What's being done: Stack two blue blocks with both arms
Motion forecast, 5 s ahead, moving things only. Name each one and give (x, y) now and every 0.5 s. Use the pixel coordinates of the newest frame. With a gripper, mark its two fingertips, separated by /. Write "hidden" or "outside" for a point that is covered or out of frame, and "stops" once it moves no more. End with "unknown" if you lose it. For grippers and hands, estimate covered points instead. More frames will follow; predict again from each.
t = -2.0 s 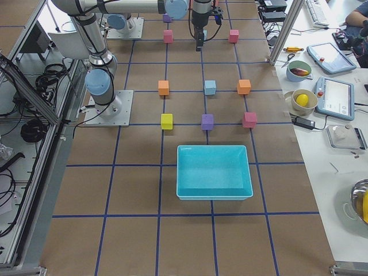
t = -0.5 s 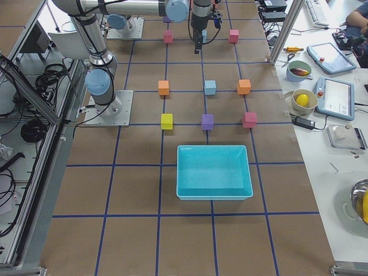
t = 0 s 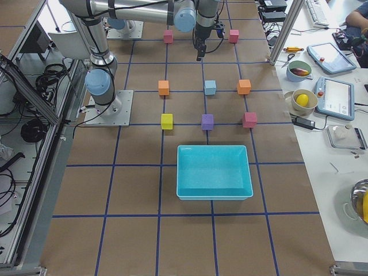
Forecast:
light blue block: (210, 87) (210, 87) (210, 87) (210, 87) (208, 84) (203, 75) (198, 68) (189, 61) (186, 59) stops
light blue block: hidden hidden hidden (202, 36) (202, 36) hidden hidden (205, 33) (204, 31) (203, 27) (201, 23)
right gripper: (198, 61)/(200, 56) (209, 77)/(210, 71) (210, 85)/(210, 79) (210, 91)/(210, 85) (208, 87)/(208, 81) (203, 79)/(203, 73) (198, 70)/(198, 65) (189, 64)/(189, 59) (186, 62)/(186, 57) stops

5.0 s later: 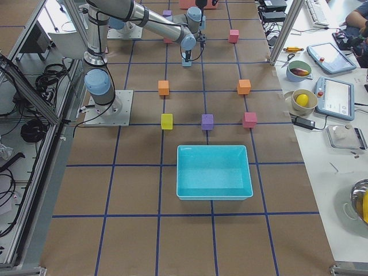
light blue block: (201, 22) hidden hidden hidden (187, 51) stops
right gripper: (187, 62)/(187, 57) (190, 62)/(190, 56) (192, 62)/(192, 56) (194, 62)/(194, 56) (198, 63)/(198, 57) (196, 58)/(196, 52) (193, 54)/(193, 49) (192, 53)/(192, 48) stops
left gripper: (201, 24)/(201, 20) (196, 23)/(196, 19) (193, 30)/(193, 26) (189, 39)/(189, 35) (188, 53)/(188, 48) (186, 56)/(186, 51) (188, 52)/(188, 46) (192, 43)/(192, 38) (193, 39)/(193, 34) (193, 35)/(193, 31) (194, 32)/(194, 27)

